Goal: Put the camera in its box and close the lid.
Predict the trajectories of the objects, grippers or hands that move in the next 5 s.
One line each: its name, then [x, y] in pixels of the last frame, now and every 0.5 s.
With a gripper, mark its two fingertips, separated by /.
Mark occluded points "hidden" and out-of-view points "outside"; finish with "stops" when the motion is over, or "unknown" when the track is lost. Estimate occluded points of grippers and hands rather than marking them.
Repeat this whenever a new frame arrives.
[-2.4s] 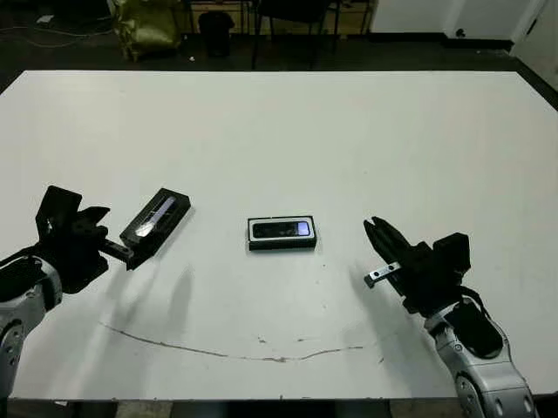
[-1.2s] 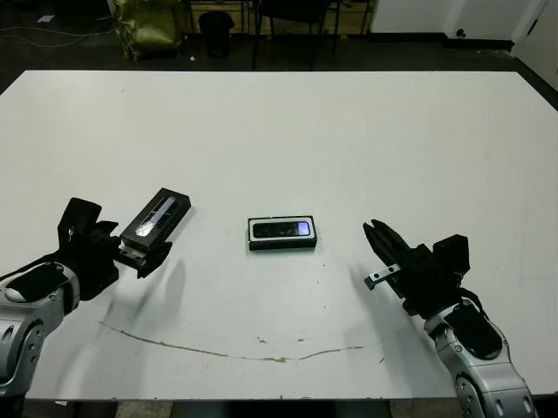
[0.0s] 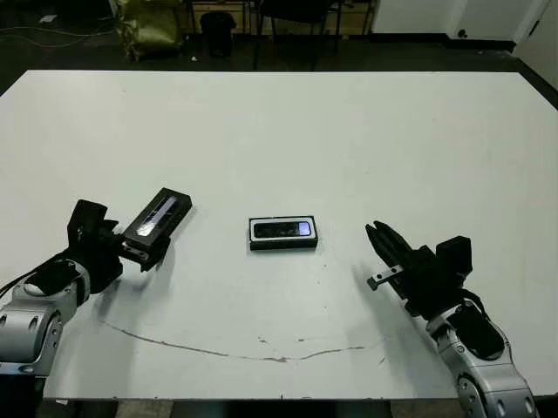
black box lid: [156, 221] [156, 221] [156, 221] [156, 221] [154, 217] [184, 207] [223, 197] [262, 186] [275, 190] [282, 198] [287, 207]
left gripper: [126, 223]/[172, 238] [127, 222]/[173, 238] [126, 221]/[174, 238] [130, 220]/[173, 234] [132, 223]/[166, 234] [162, 210]/[189, 227] [198, 192]/[220, 218] [234, 175]/[251, 210] [248, 175]/[262, 212] [257, 179]/[267, 216] [264, 185]/[272, 221]

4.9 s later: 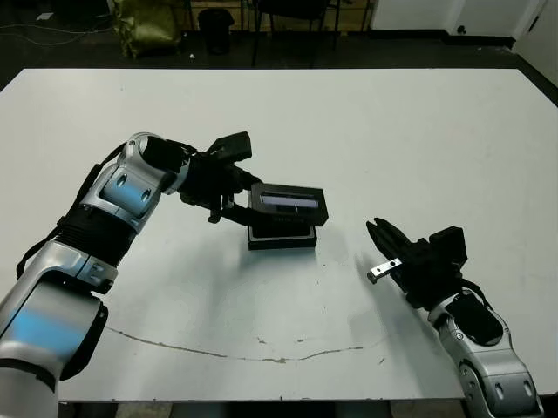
black box lid: [288, 205] [286, 215] [287, 215] [288, 216] [289, 217] [290, 218] [291, 220] [291, 221] [289, 222] [286, 220] [286, 217]
left gripper: [264, 183]/[272, 219] [262, 192]/[270, 227] [263, 193]/[271, 228] [264, 194]/[272, 229] [265, 195]/[273, 230] [266, 197]/[274, 232] [266, 200]/[275, 234] [265, 201]/[274, 235] [263, 202]/[272, 236] [260, 201]/[268, 235] [261, 197]/[268, 232]
right gripper: [366, 221]/[375, 218] [364, 220]/[372, 217] [363, 221]/[372, 218] [363, 222]/[372, 219] [363, 224]/[371, 220] [362, 225]/[370, 221] [362, 227]/[370, 223] [361, 228]/[370, 224] [360, 228]/[367, 224] [357, 230]/[365, 226] [356, 231]/[364, 227]

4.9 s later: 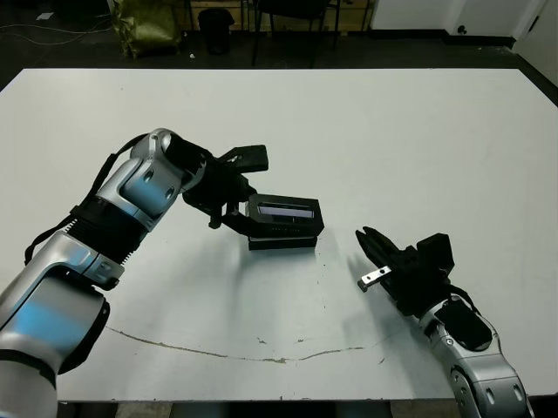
left gripper: [260, 196]/[268, 231] [263, 201]/[269, 235] [262, 204]/[269, 238] [261, 206]/[268, 239] [260, 207]/[268, 241] [260, 206]/[266, 240] [259, 206]/[264, 239] stops

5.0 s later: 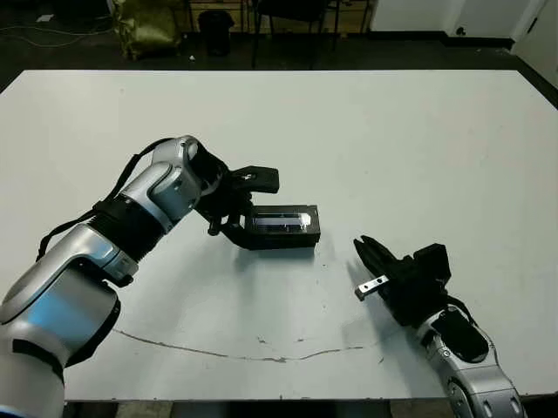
black box lid: [282, 225] [284, 222] [286, 215] [289, 208] [294, 217] [296, 221] [295, 217] [288, 221] [285, 226] stops
left gripper: [256, 209]/[262, 243] [257, 206]/[262, 241] [260, 199]/[263, 234] [262, 192]/[263, 226] [268, 198]/[262, 231] [270, 201]/[262, 233] [269, 198]/[262, 230] [262, 203]/[253, 236] [259, 207]/[248, 241] [257, 211]/[247, 245] [253, 213]/[246, 246]

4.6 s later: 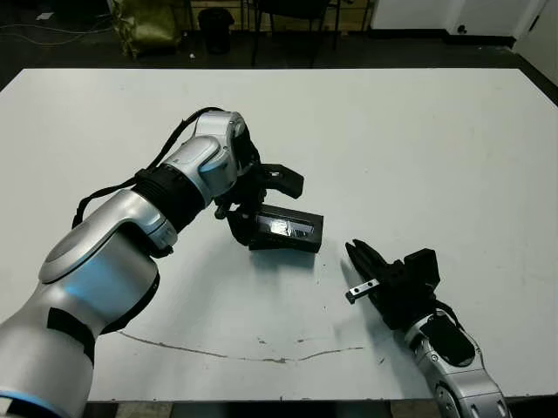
black box lid: [285, 228] [281, 225] [275, 218] [274, 217] [277, 223] [279, 226] [284, 227] stops
left gripper: [257, 212]/[247, 246] [252, 213]/[245, 246] [246, 209]/[242, 242] [245, 209]/[242, 242] [247, 217]/[244, 251] [249, 221]/[246, 255] [254, 220]/[251, 255] [263, 218]/[260, 256] [272, 216]/[268, 258] [274, 214]/[271, 259] [259, 185]/[264, 237]
right gripper: [345, 243]/[353, 239] [345, 243]/[352, 239] [344, 243]/[352, 240] [344, 243]/[352, 240] [344, 243]/[352, 240] [344, 244]/[352, 241] [344, 246]/[352, 243] [344, 246]/[352, 243] [344, 246]/[352, 243] [348, 243]/[356, 239] [357, 239]/[365, 236]

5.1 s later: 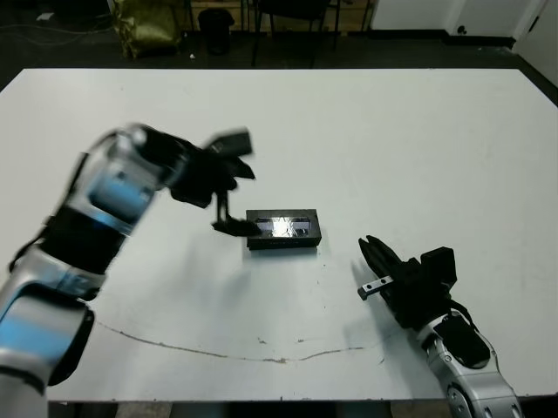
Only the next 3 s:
left gripper: [255, 178]/[262, 232] [220, 132]/[254, 175] [244, 161]/[267, 188] [267, 190]/[281, 202] [270, 201]/[277, 202] [240, 182]/[246, 184] [210, 164]/[216, 165]
right gripper: [358, 239]/[367, 235] [362, 238]/[371, 234] [362, 238]/[371, 235] [363, 239]/[372, 236] [366, 238]/[375, 235] [371, 233]/[380, 231] [376, 229]/[386, 226]

